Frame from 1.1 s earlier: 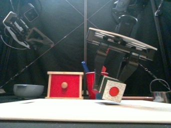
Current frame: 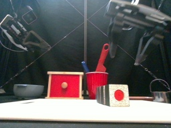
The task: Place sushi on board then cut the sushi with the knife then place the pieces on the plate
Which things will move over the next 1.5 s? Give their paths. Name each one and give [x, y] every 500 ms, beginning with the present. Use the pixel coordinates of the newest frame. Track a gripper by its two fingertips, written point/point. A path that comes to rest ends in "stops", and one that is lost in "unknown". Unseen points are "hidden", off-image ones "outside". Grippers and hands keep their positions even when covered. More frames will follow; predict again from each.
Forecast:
right gripper: [112, 57]/[137, 65] [114, 33]/[126, 41] [106, 33]/[110, 38] [99, 43]/[101, 45]

